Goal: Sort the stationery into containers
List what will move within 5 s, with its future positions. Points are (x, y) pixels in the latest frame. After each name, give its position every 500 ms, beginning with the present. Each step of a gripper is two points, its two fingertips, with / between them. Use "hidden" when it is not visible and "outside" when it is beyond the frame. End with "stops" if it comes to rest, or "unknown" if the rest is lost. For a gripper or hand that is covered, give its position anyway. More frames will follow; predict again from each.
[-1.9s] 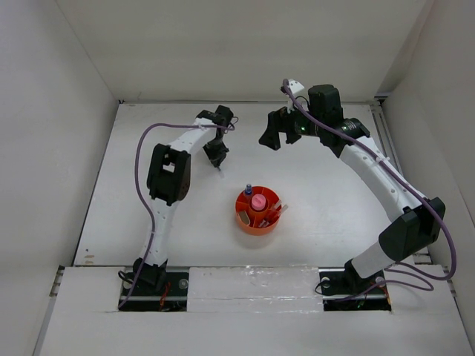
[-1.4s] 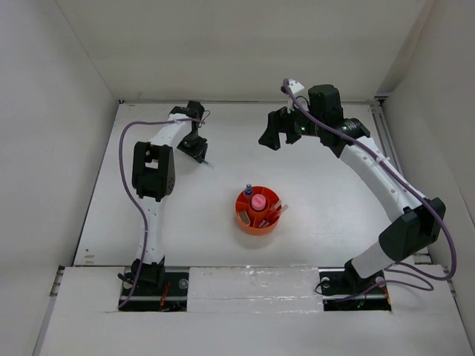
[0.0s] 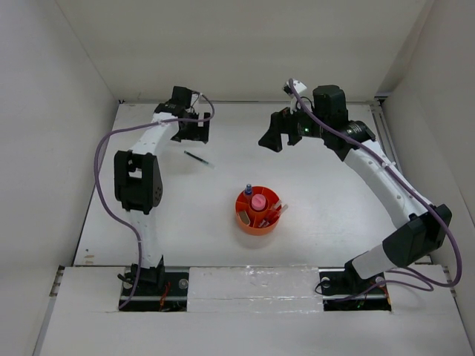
robot's left gripper: (183, 140)/(207, 142) (190, 144)/(211, 154) (191, 144)/(210, 157) (195, 143)/(212, 158) (197, 147)/(214, 162) (192, 150)/(209, 163) (194, 152)/(211, 165) (195, 157)/(208, 166) (191, 161)/(203, 168) (194, 165)/(195, 165) (206, 150)/(207, 150)
robot's right gripper: (259, 142)/(275, 130) (265, 149)/(282, 136) (266, 158)/(282, 144) (265, 163)/(280, 149) (263, 165)/(279, 151) (262, 165)/(279, 151) (262, 165)/(278, 152) (262, 164)/(278, 151) (262, 163)/(279, 150) (264, 162)/(281, 148) (261, 150)/(279, 136)

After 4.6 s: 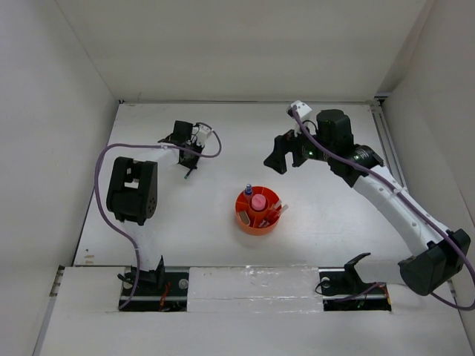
dark green pen with clear cap: (194, 165) (204, 148) (216, 124) (229, 120) (234, 120) (235, 119) (248, 134) (265, 160) (282, 187) (286, 199) (283, 206)
robot's left gripper: (194, 165)/(196, 165) (207, 151)/(208, 152) (217, 121)/(219, 121) (234, 119)/(235, 119) (234, 122)/(235, 122) (223, 120)/(243, 128) (200, 120)/(227, 122) (188, 122)/(214, 111) (192, 135)/(217, 124) (193, 135)/(218, 124) (196, 137)/(221, 127)
robot's right gripper: (264, 162)/(281, 148) (259, 146)/(278, 133) (253, 119)/(269, 114) (239, 106)/(254, 105) (226, 110)/(233, 110) (225, 109)/(227, 109) (268, 102)/(270, 102) (298, 138)/(301, 138) (286, 178)/(289, 178) (288, 189)/(291, 189) (285, 192)/(287, 192)

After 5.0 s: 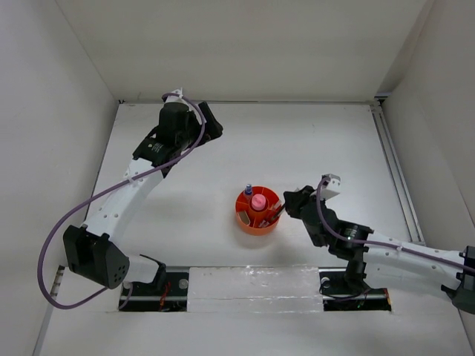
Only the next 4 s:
dark green pen with clear cap: (284, 205) (277, 212) (275, 215) stops
robot's left gripper: (196, 137)/(221, 127) (197, 138)/(222, 128) (197, 139)/(222, 129) (182, 105)/(210, 94) (120, 94)/(146, 71) (90, 86)/(117, 57) (84, 102)/(105, 69) (90, 100)/(113, 69) (93, 100)/(116, 70)
robot's right gripper: (286, 192)/(288, 192) (280, 191)/(285, 193) (269, 185)/(292, 189) (289, 107)/(322, 108) (349, 101)/(383, 99) (372, 97)/(411, 97) (380, 98)/(421, 99) stops

